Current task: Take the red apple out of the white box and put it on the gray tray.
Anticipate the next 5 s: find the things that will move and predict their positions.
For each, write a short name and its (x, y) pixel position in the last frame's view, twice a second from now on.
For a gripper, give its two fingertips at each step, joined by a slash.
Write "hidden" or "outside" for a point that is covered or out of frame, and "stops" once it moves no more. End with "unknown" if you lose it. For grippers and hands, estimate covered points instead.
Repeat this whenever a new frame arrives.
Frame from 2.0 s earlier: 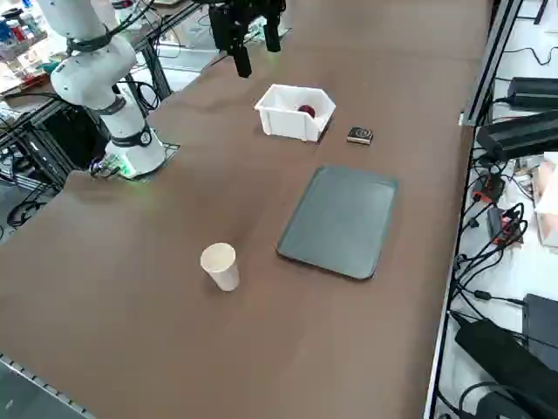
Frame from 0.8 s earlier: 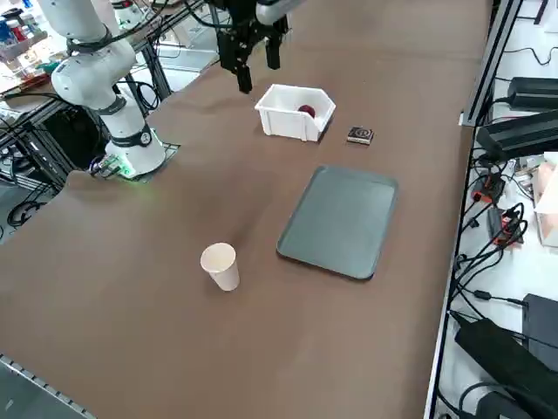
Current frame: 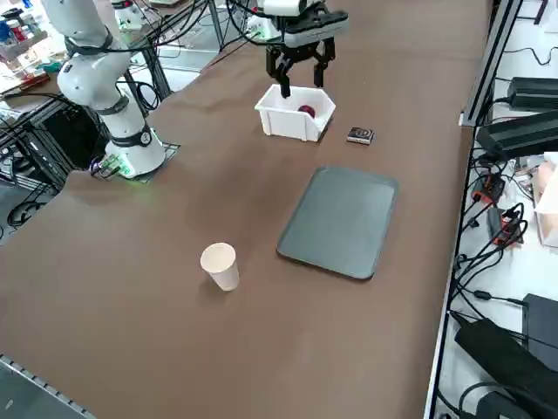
gripper: (286, 96)/(320, 86) (298, 86)/(331, 86) (310, 87)/(339, 90) (315, 94)/(340, 98) (306, 106)/(330, 110) (297, 99)/(322, 102) (295, 107)/(319, 109) (294, 106)/(318, 109) (293, 109)/(316, 113) (292, 115)/(316, 118) (295, 117)/(317, 120)

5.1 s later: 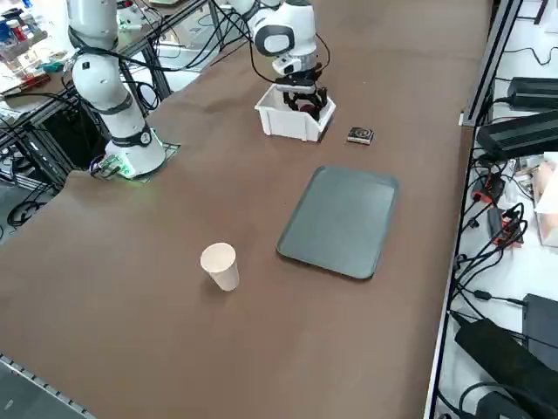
red apple: (306, 113) (303, 96) (300, 79) (304, 103) (311, 141) (317, 173) (325, 187) (333, 201) (339, 211) stops
gripper: (297, 117)/(317, 120) (301, 110)/(321, 110) (291, 81)/(313, 81) (293, 82)/(319, 77) (305, 128)/(329, 117) (314, 190)/(331, 174) (327, 215)/(341, 197) (336, 221)/(349, 202) (336, 221)/(350, 202) (339, 221)/(355, 198) (346, 215)/(362, 192)

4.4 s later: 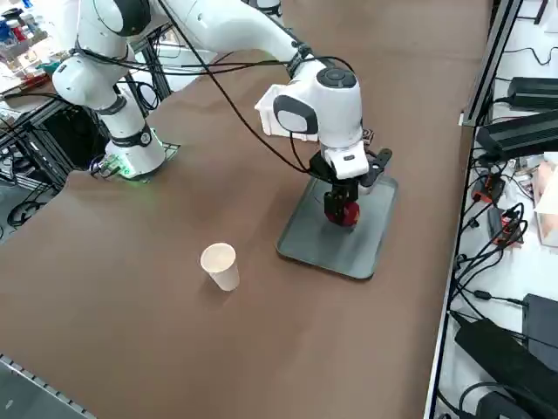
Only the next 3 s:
red apple: (343, 212) (343, 211) (344, 209) (350, 205) (361, 198) (377, 187) (385, 182)
gripper: (338, 221)/(354, 199) (343, 218)/(359, 195) (349, 193)/(365, 168) (342, 150)/(360, 124) (309, 110)/(330, 84) (281, 85)/(304, 63) (266, 61)/(291, 42)

